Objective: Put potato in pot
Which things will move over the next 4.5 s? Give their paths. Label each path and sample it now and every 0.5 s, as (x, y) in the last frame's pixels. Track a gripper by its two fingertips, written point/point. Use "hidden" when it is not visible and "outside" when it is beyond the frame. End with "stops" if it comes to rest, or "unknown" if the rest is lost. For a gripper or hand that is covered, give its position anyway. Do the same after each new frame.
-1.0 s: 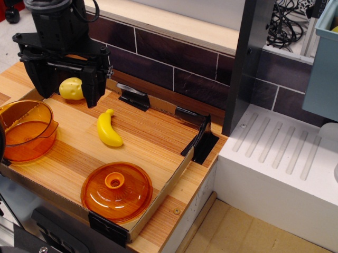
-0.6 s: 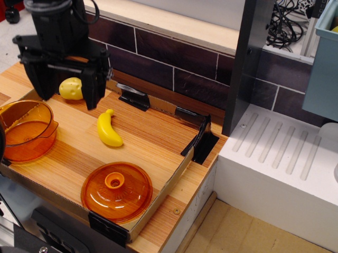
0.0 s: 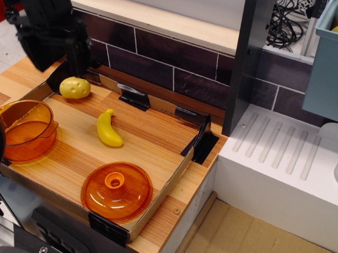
yellow toy potato: (75, 88) (75, 88) (75, 88) (79, 90) (72, 88) (60, 90) (43, 96) (26, 103) (30, 119) (28, 121)
black robot gripper: (42, 70)/(80, 76) (35, 62)/(61, 70) (52, 72)/(77, 79) (64, 84)/(90, 91) (62, 89)/(86, 96) (51, 89)/(75, 95) (34, 94)/(60, 101) (18, 99)/(44, 107) (6, 101)/(36, 108) (9, 81)/(42, 85)

